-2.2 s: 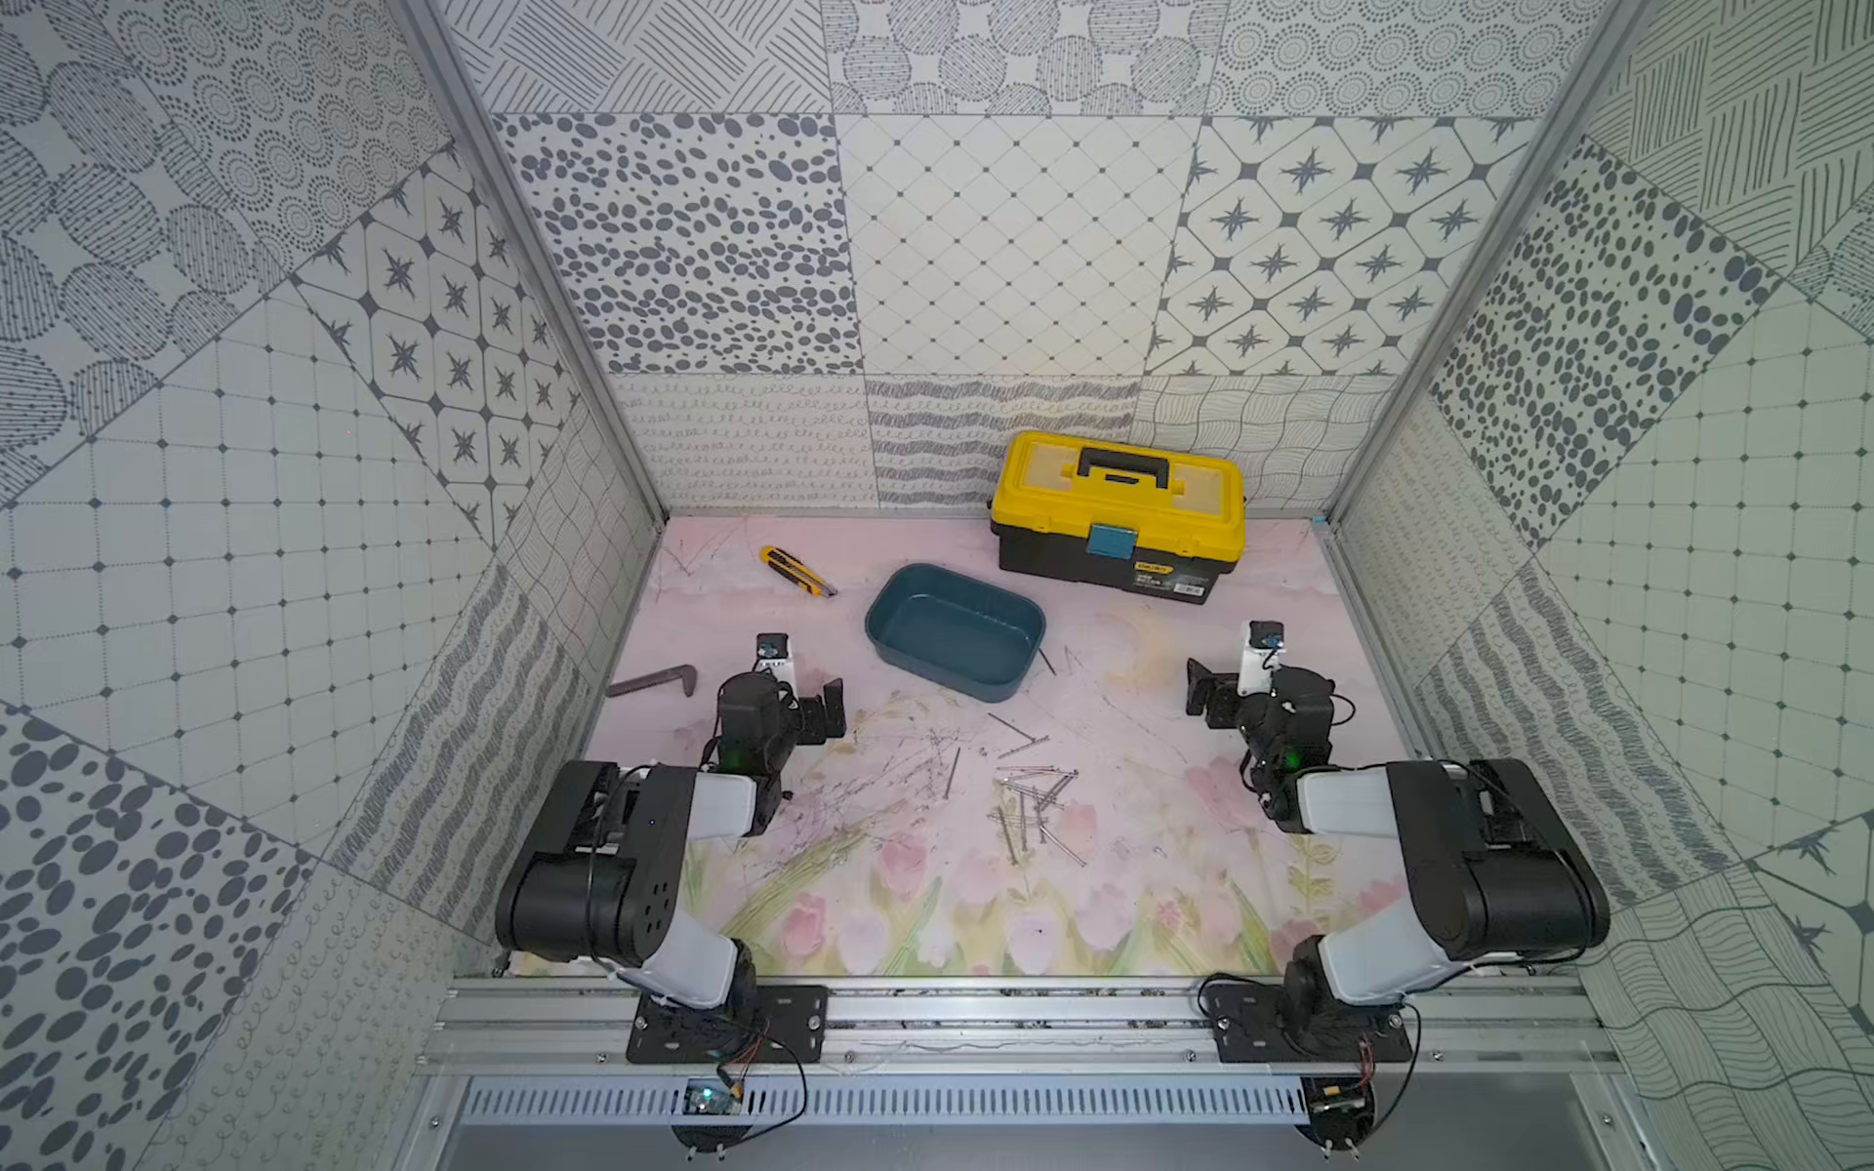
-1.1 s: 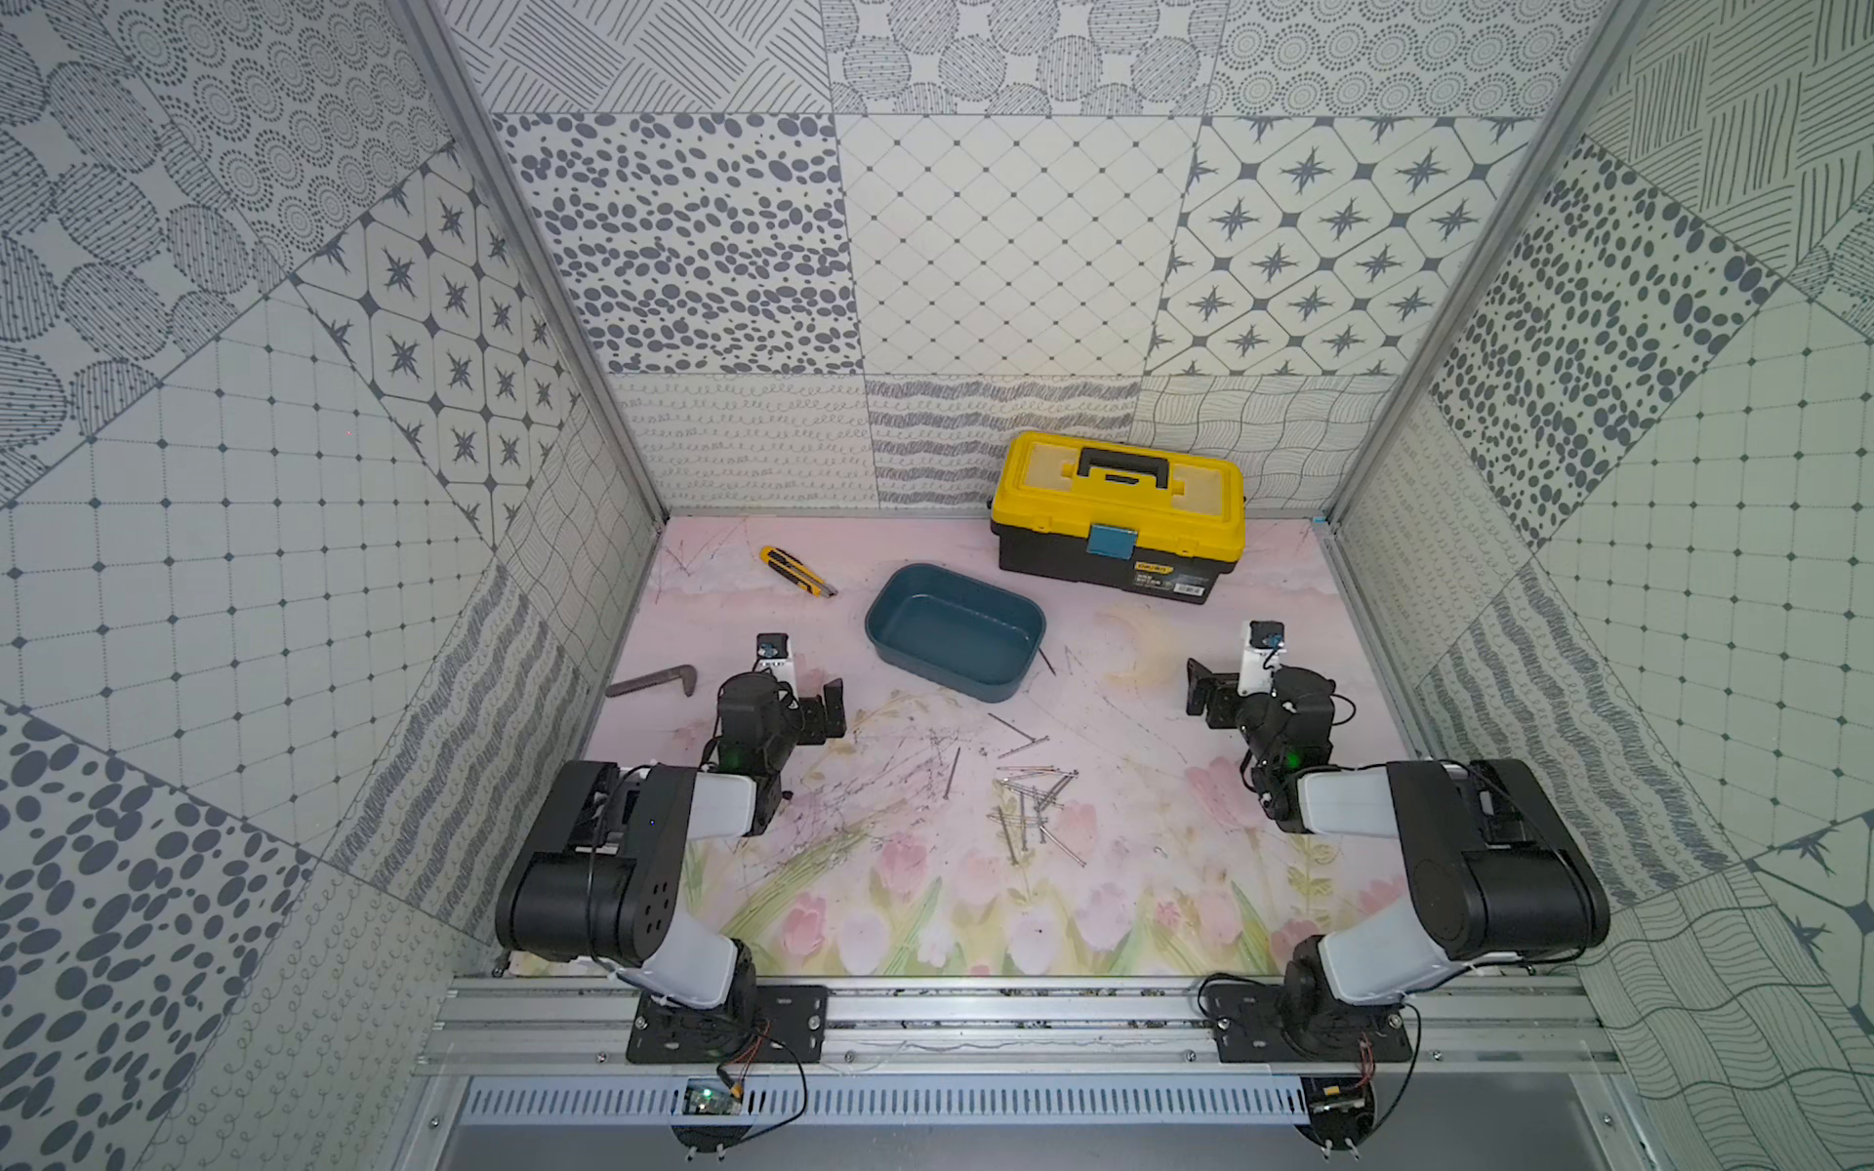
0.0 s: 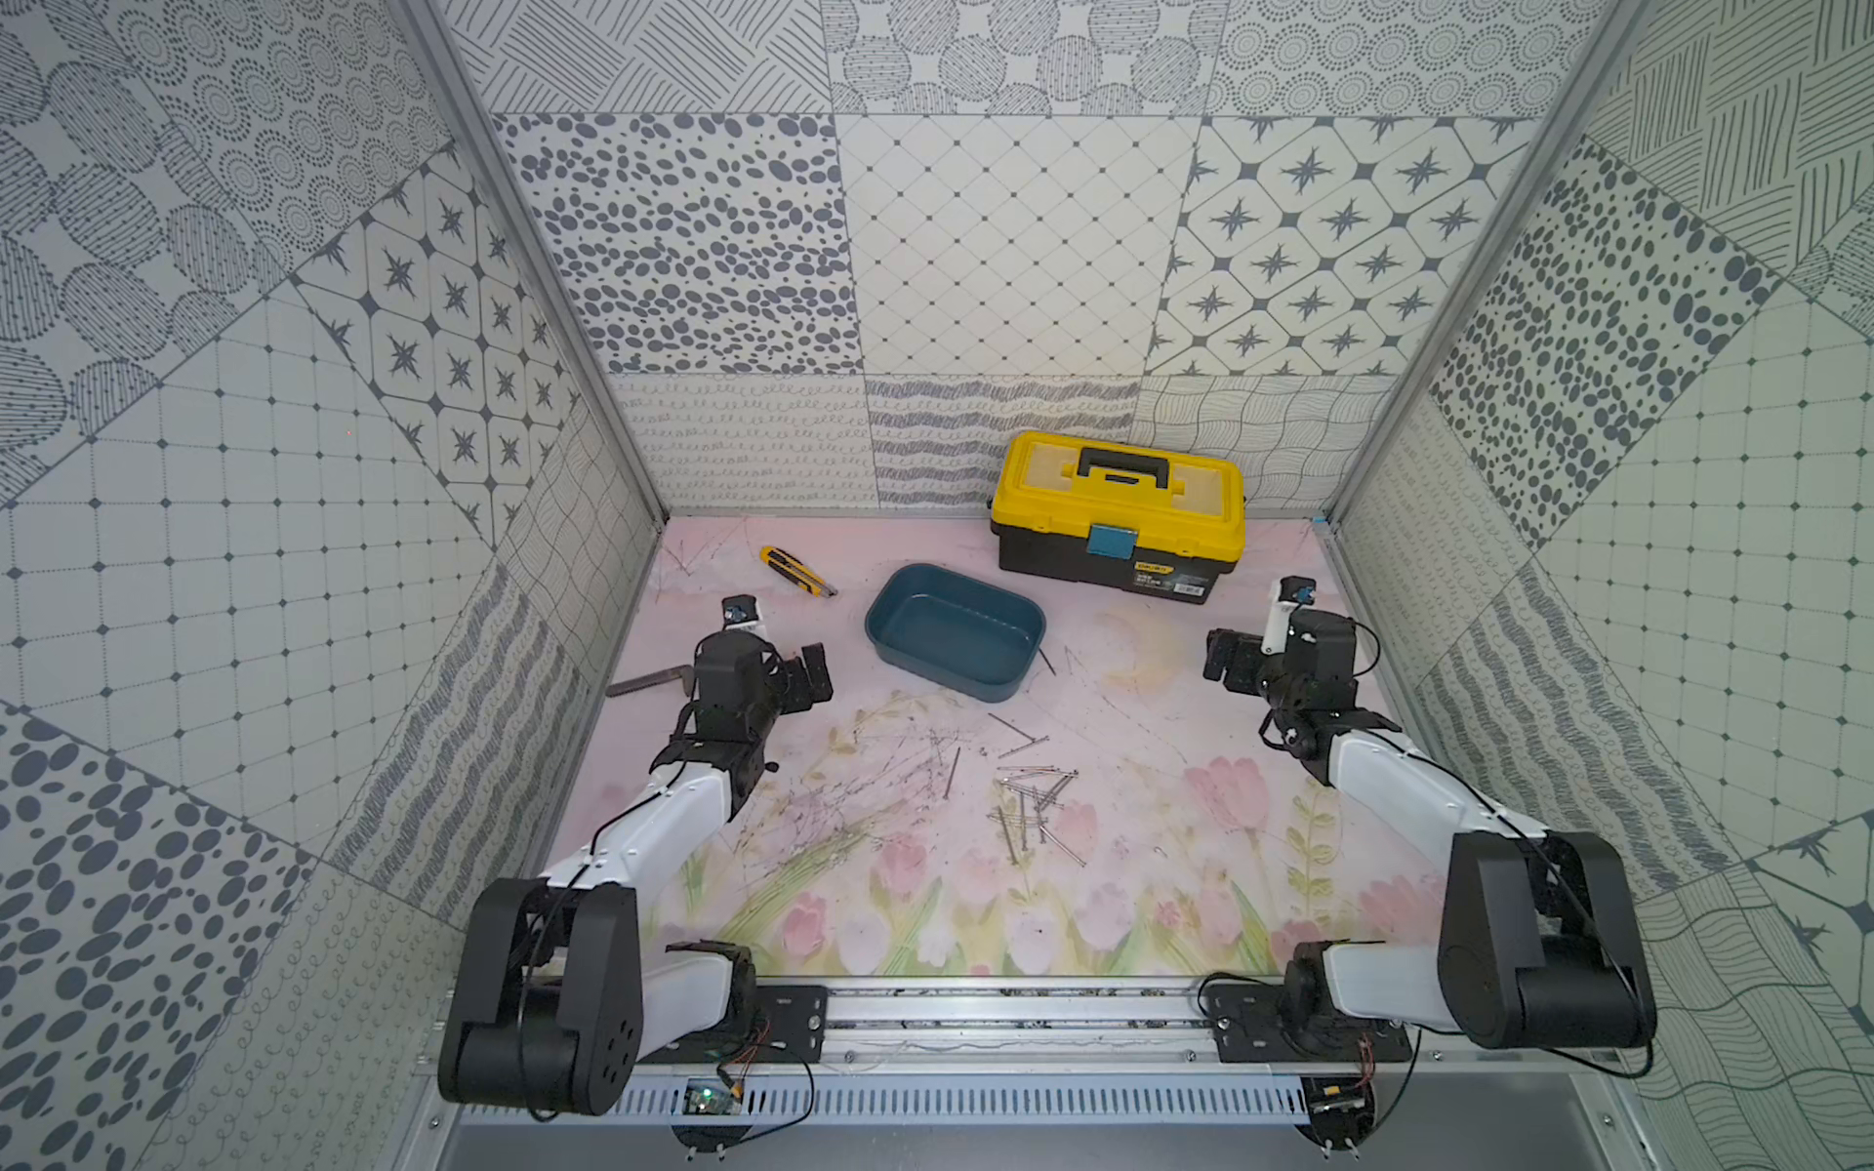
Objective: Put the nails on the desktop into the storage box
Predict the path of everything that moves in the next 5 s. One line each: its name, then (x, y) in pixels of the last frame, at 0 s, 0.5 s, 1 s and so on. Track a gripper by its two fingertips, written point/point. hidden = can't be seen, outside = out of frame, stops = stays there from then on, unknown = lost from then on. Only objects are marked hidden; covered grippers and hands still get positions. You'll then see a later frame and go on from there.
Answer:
robot's left gripper: (746, 654)/(815, 644) (763, 666)/(831, 650) (847, 695)/(915, 696) (877, 724)/(943, 732) (866, 736)/(934, 741) (857, 743)/(927, 746) (859, 746)/(928, 749) (860, 748)/(929, 751) (862, 751)/(930, 754) (865, 749)/(934, 752) (885, 737)/(950, 734)
robot's right gripper: (1211, 635)/(1278, 647) (1190, 624)/(1249, 646) (1153, 641)/(1211, 669) (1075, 682)/(1125, 678) (1016, 719)/(1051, 702) (999, 734)/(1026, 717) (1005, 746)/(1031, 729) (1010, 741)/(1032, 727) (1021, 738)/(1028, 733) (1036, 753)/(1038, 751) (1036, 745)/(1039, 743)

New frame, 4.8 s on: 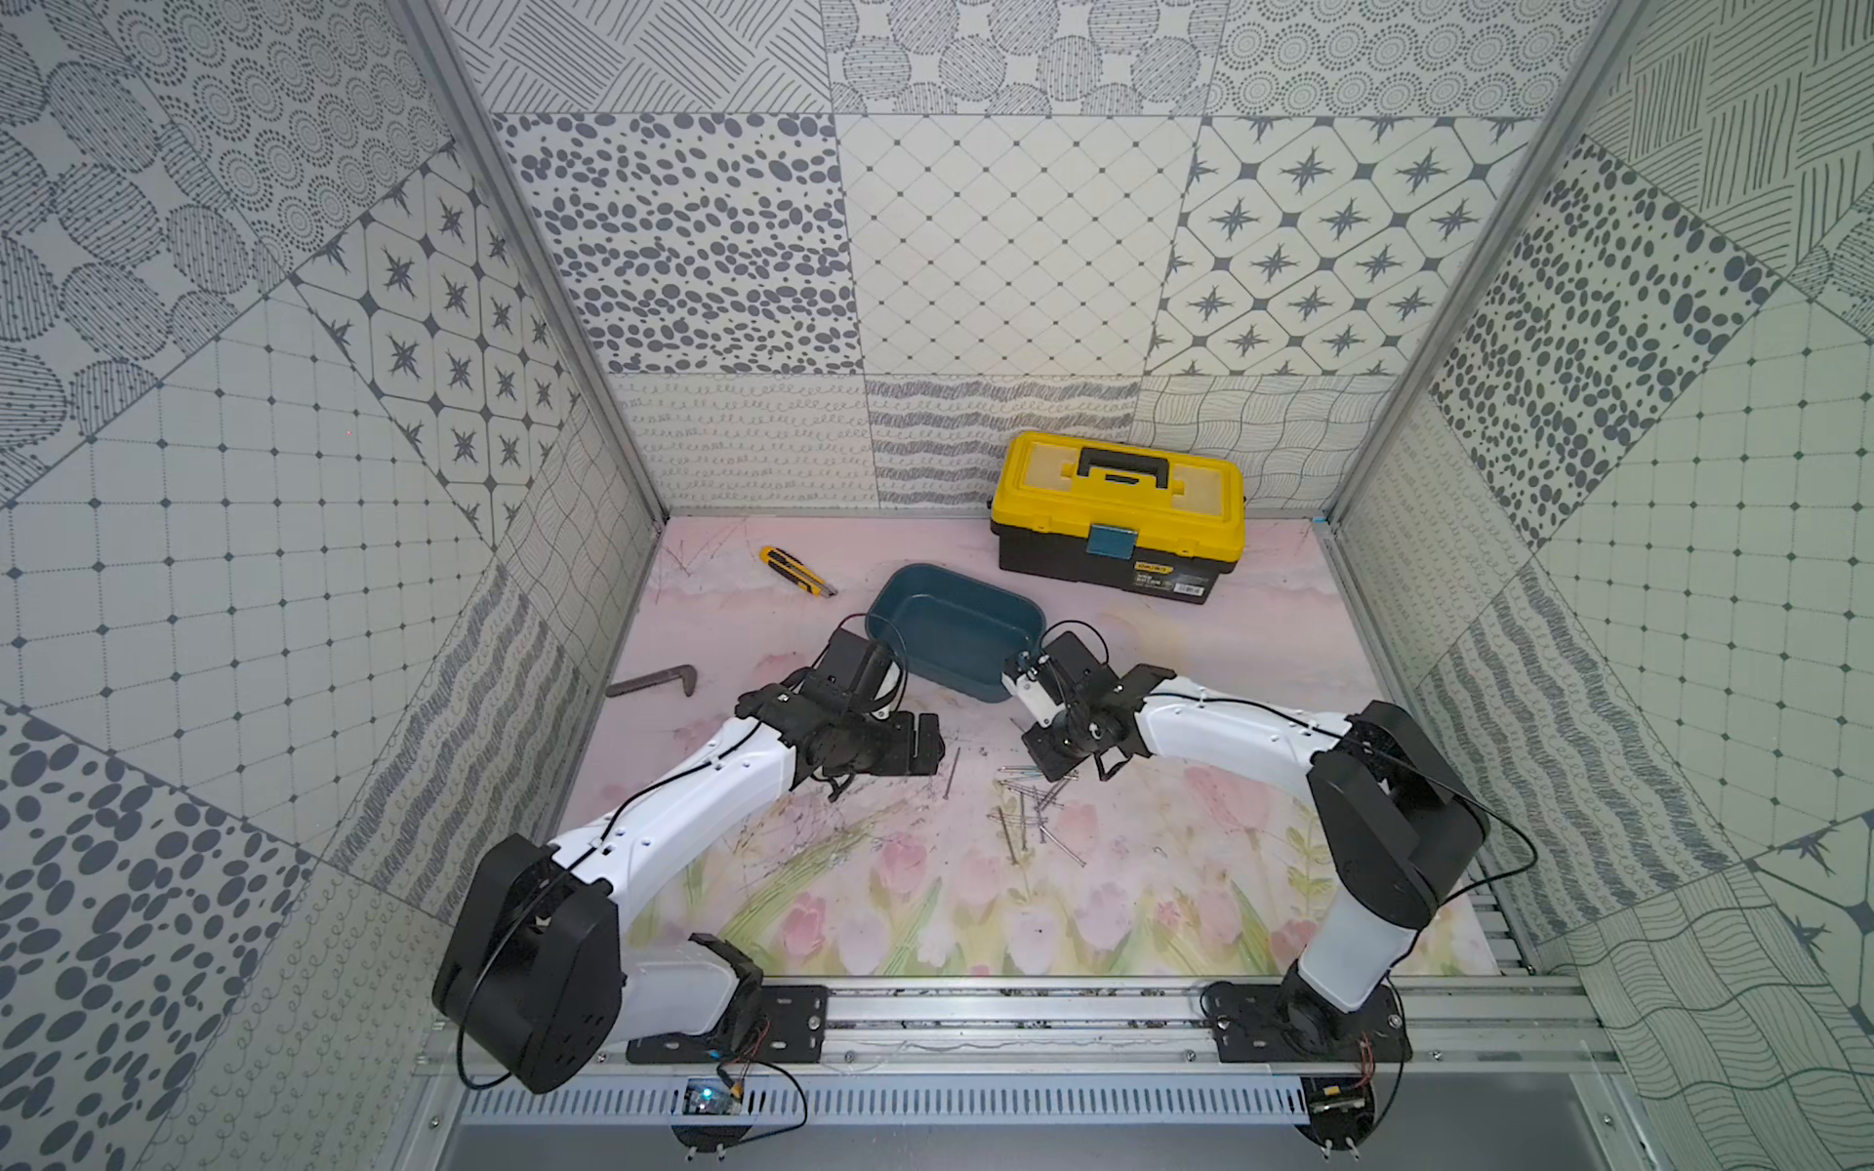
steel nail: (1028, 741) (1030, 730) (1013, 700) (1001, 675) (996, 669) (991, 664) (984, 656) (983, 626) (981, 602) (990, 636) (990, 654)
robot's left gripper: (874, 745)/(941, 745) (907, 712)/(966, 701) (949, 671)/(987, 646) (973, 659)/(995, 636) (984, 651)/(999, 634) (988, 643)/(997, 633) (988, 639)/(988, 638) (984, 602)/(984, 602) (986, 585)/(986, 585) (996, 627)/(996, 627) (993, 648)/(994, 648)
robot's right gripper: (1039, 750)/(1041, 748) (1028, 735)/(1031, 734) (1007, 693)/(1010, 692) (999, 675)/(1002, 675) (996, 669)/(999, 669) (991, 668)/(994, 668) (987, 664)/(995, 664) (1012, 627)/(1047, 630) (1027, 645)/(1065, 638) (1030, 650)/(1083, 633) (1068, 651)/(1136, 639)

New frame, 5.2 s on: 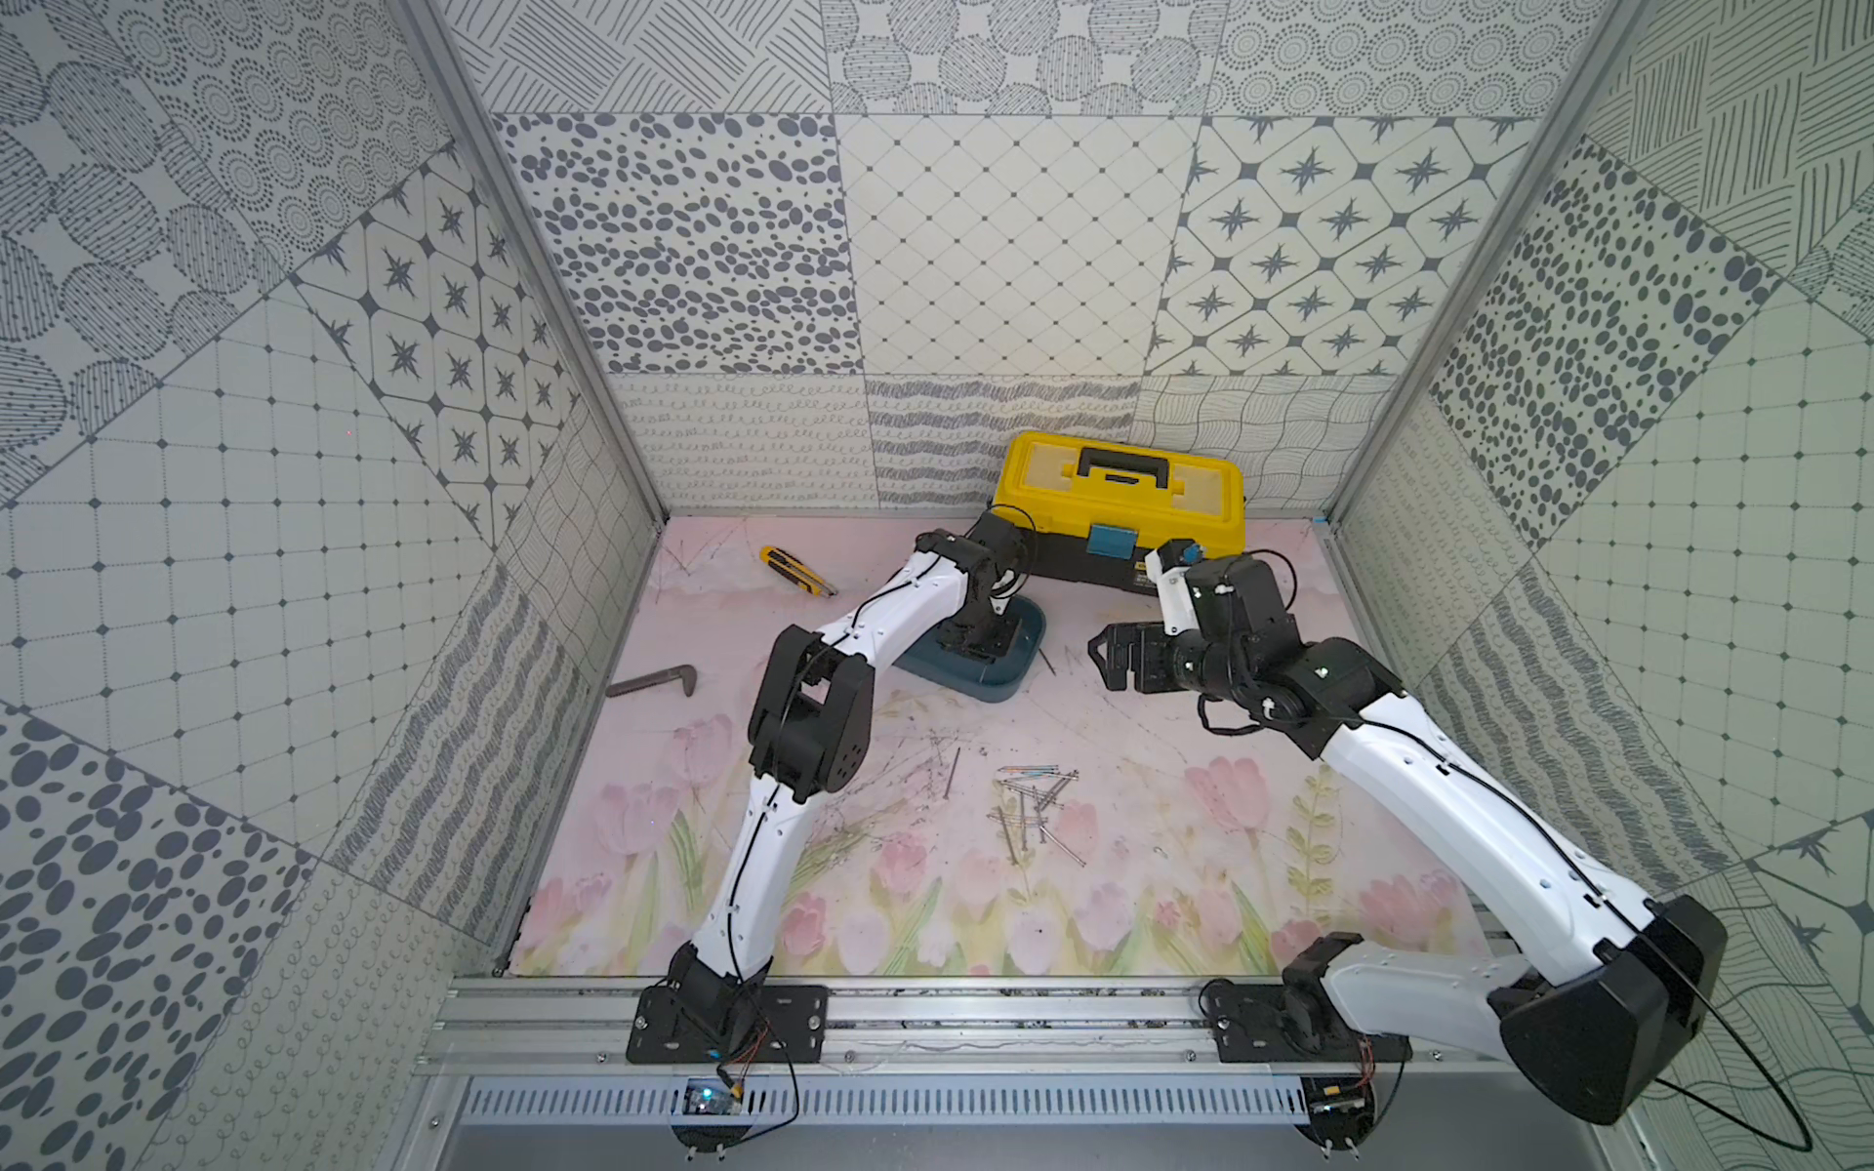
steel nail: (952, 773) (952, 773) (952, 773) (952, 773) (952, 773) hidden hidden hidden hidden (962, 744) (986, 693)
robot's left gripper: (991, 654)/(993, 655) (977, 633)/(1014, 642) (944, 633)/(987, 640) (903, 743)/(942, 749) (922, 782)/(954, 789) (939, 785)/(963, 791) (945, 775)/(962, 781) (944, 782)/(944, 782) (948, 775)/(948, 775) (956, 750)/(956, 750) (978, 684)/(978, 684)
robot's right gripper: (1089, 647)/(1158, 644) (1081, 662)/(1147, 662) (1055, 671)/(1117, 679) (1028, 696)/(1088, 705) (1019, 707)/(1079, 718) (1024, 705)/(1085, 715) (1025, 706)/(1086, 717) (1020, 704)/(1080, 717) (1022, 701)/(1080, 716) (1034, 674)/(1086, 695) (1030, 617)/(1072, 643)

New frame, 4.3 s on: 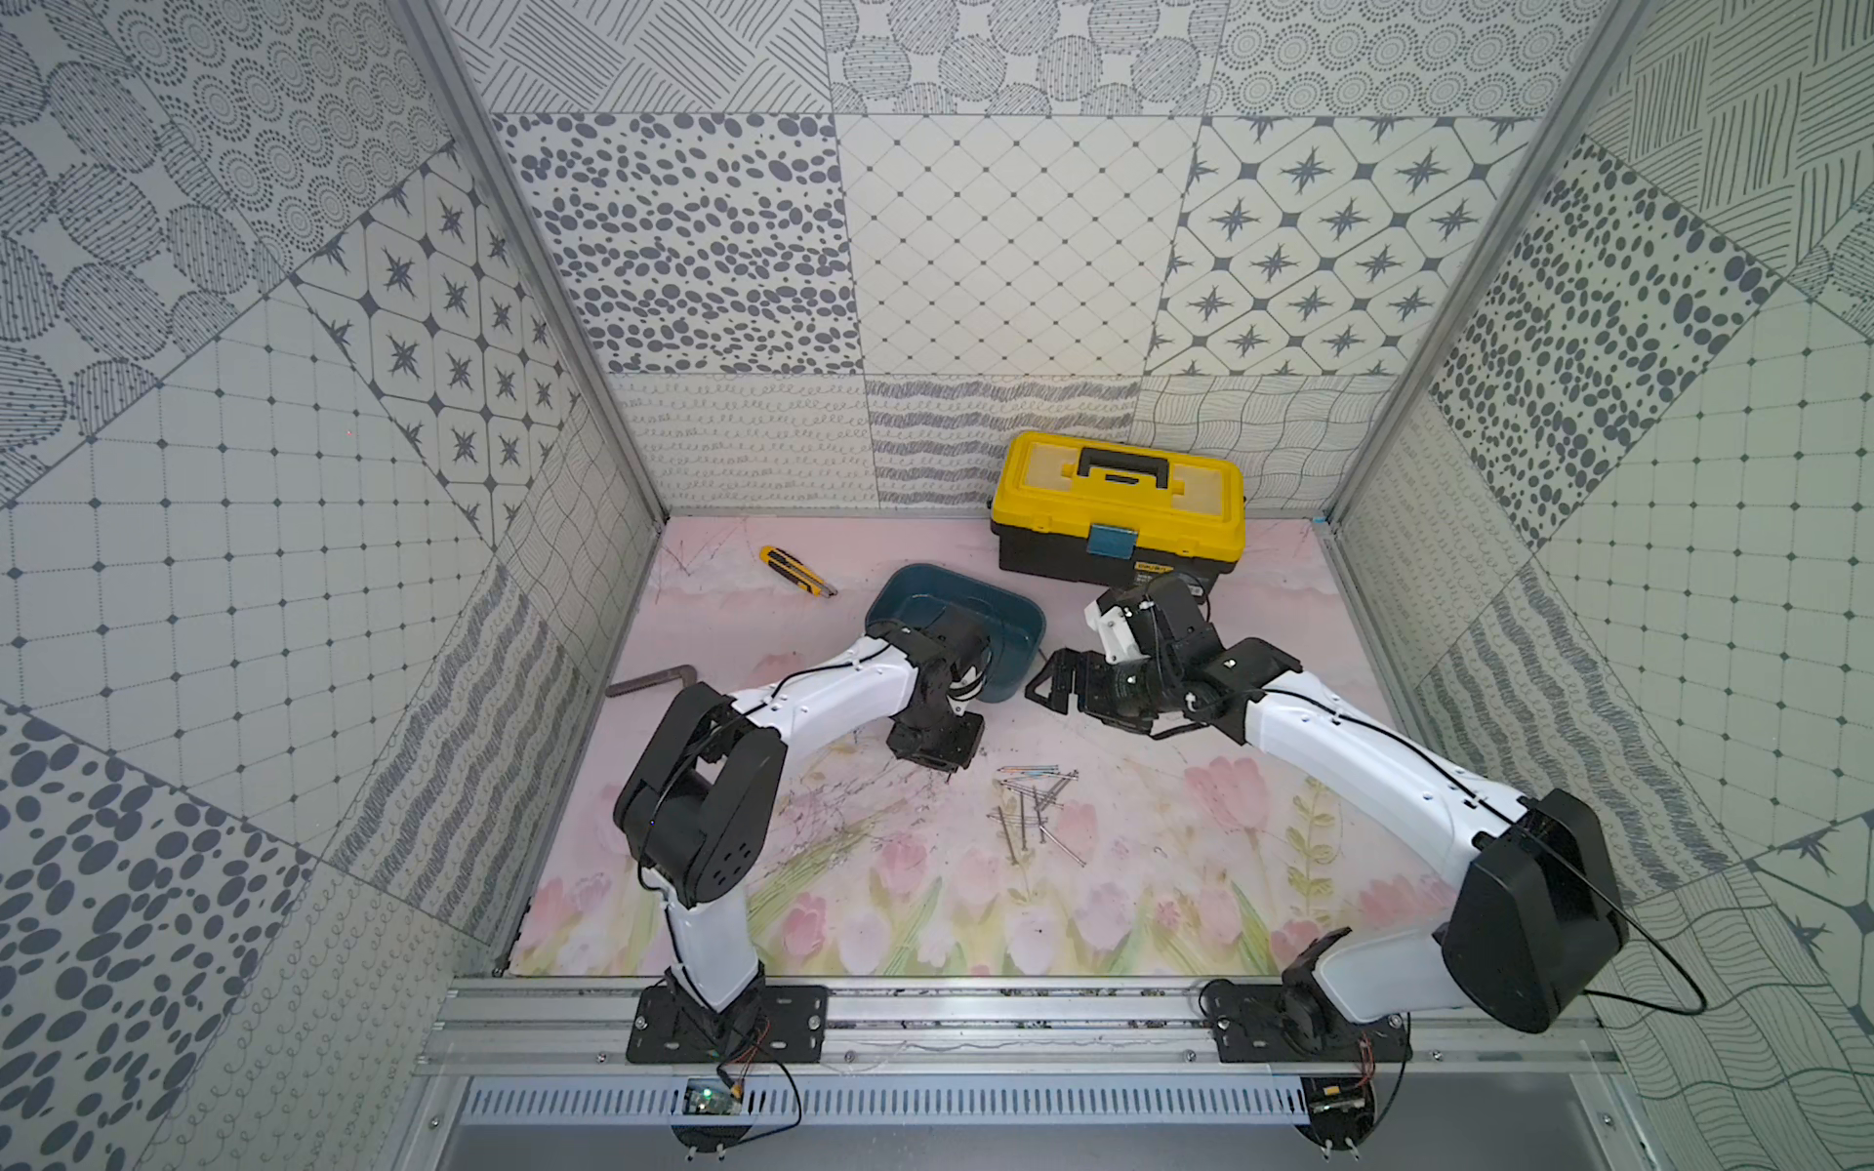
steel nail: (952, 764) (976, 713) (1001, 663) (1022, 626) (1025, 620) (1028, 615) (1020, 605) (1009, 594) (991, 595) (974, 644) (994, 676)
robot's left gripper: (954, 762)/(954, 762) (964, 709)/(964, 709) (996, 658)/(996, 658) (1022, 637)/(1022, 637) (1025, 632)/(1025, 632) (1025, 626)/(1025, 626) (1018, 632)/(1030, 622) (976, 628)/(1008, 606) (903, 683)/(955, 664) (869, 718)/(930, 701) (863, 738)/(927, 722)
robot's right gripper: (1028, 691)/(1085, 707) (1035, 644)/(1081, 670) (1029, 600)/(1065, 626) (1009, 590)/(1028, 612) (1011, 587)/(1018, 598) (1012, 602)/(1015, 606) (1013, 603)/(1014, 605) (1000, 580)/(1002, 582) (979, 585)/(982, 586) (965, 644)/(969, 643) (982, 656)/(995, 654)

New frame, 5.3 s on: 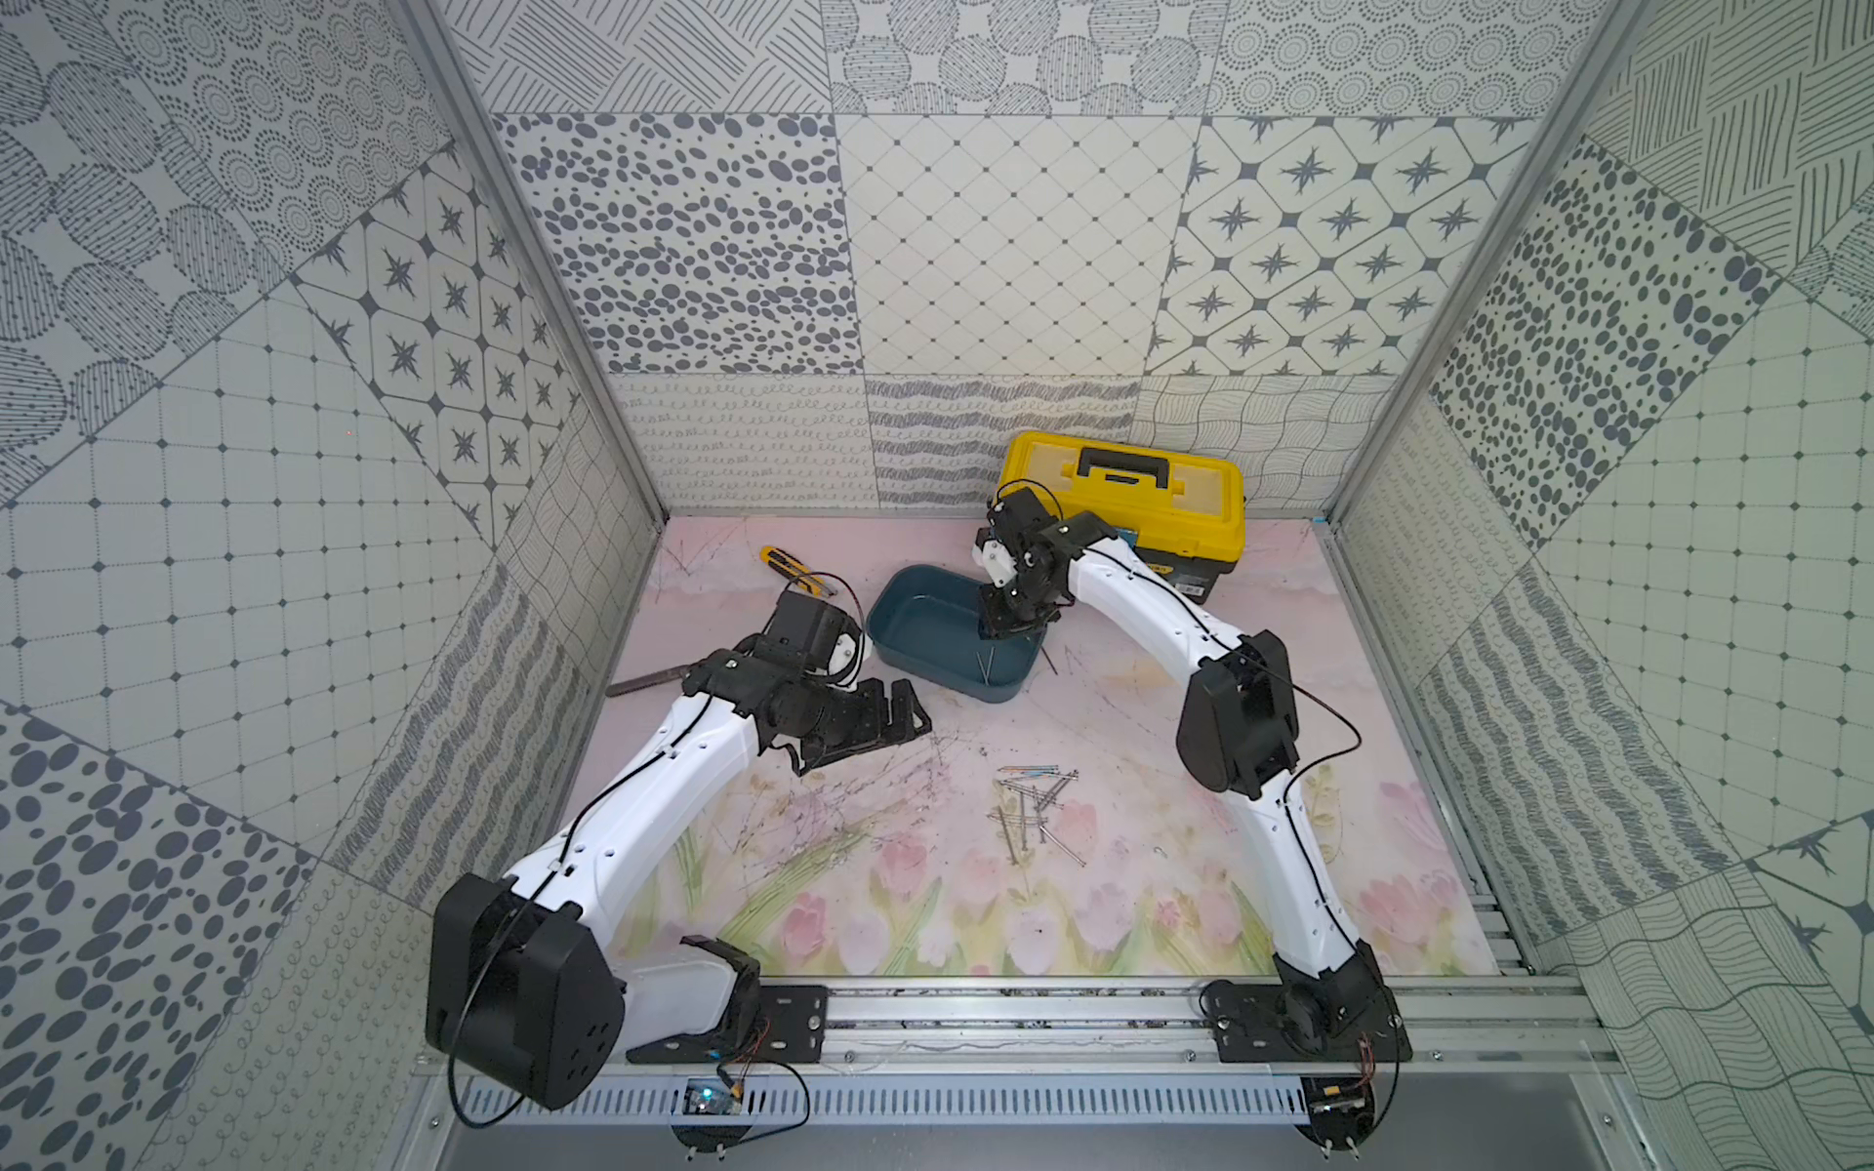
steel nail: (1025, 767) (1025, 767) (1025, 767) (1025, 767) (1025, 767) (1025, 767) (1029, 765) (1036, 740) (1015, 692) (986, 661) (979, 650)
robot's left gripper: (864, 739)/(928, 723) (877, 737)/(938, 721) (903, 753)/(965, 749) (907, 766)/(966, 771) (909, 771)/(965, 787) (912, 768)/(967, 787) (912, 767)/(967, 786) (917, 749)/(972, 761) (943, 674)/(979, 657) (966, 646)/(988, 628) (986, 638)/(998, 629)
robot's right gripper: (979, 633)/(999, 629) (1031, 659)/(1051, 655) (1053, 785)/(1066, 772) (1058, 791)/(1066, 777) (1052, 779)/(1059, 766) (1053, 787)/(1062, 770) (1058, 779)/(1059, 777) (1059, 751)/(1060, 748) (1015, 701)/(1018, 701) (990, 670)/(992, 670) (985, 660)/(987, 661)

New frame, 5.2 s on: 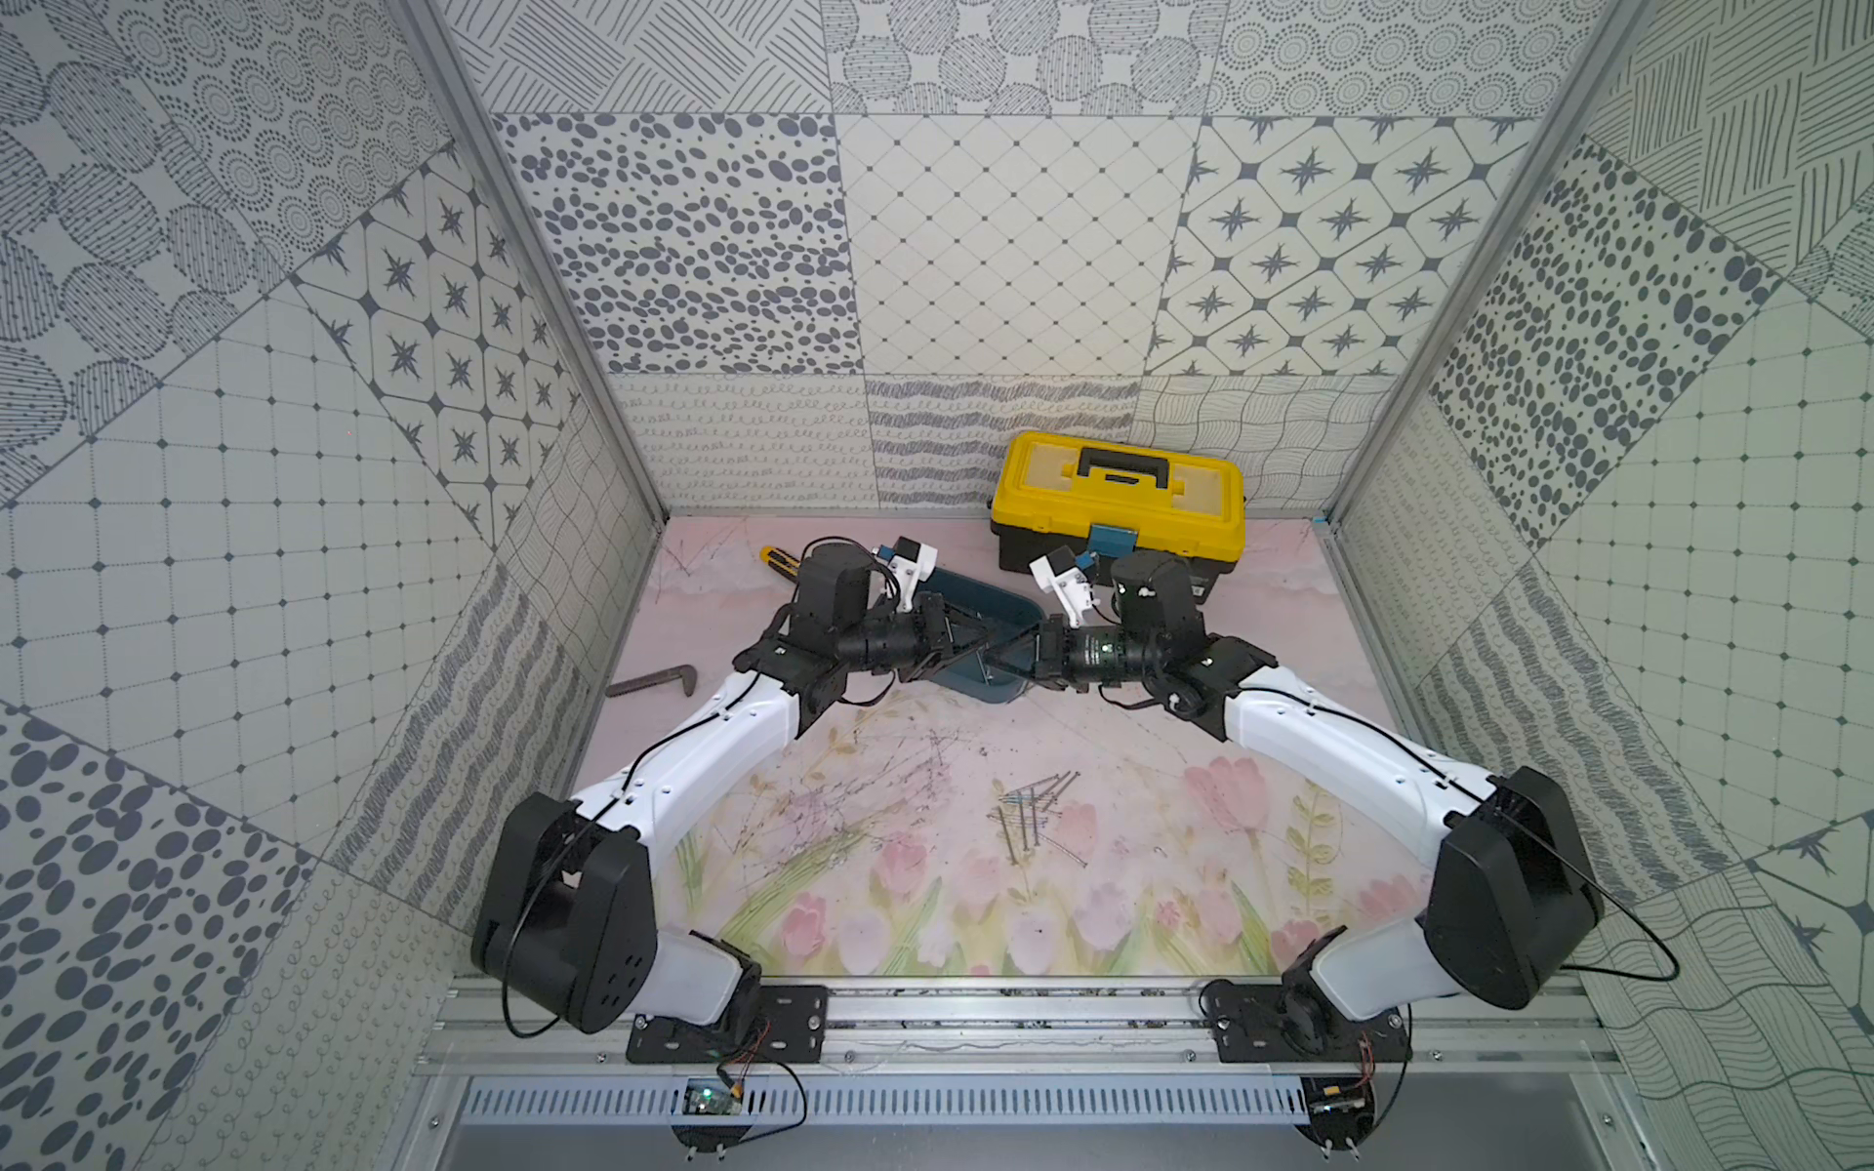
robot's left gripper: (991, 634)/(994, 632) (994, 626)/(994, 626) (983, 596)/(984, 596) (980, 612)/(980, 612) (976, 636)/(976, 636) (964, 635)/(983, 631) (946, 646)/(973, 641) (920, 731)/(959, 726) (924, 773)/(963, 773) stops
robot's right gripper: (984, 658)/(986, 659) (980, 647)/(1005, 660) (1051, 620)/(1113, 601) (1055, 630)/(1117, 604) (1051, 656)/(1113, 636) (1051, 660)/(1111, 650) (1043, 756)/(1097, 745) (1044, 832)/(1088, 811) (1066, 870)/(1094, 848) (1070, 868)/(1086, 854) (1071, 867)/(1073, 865)

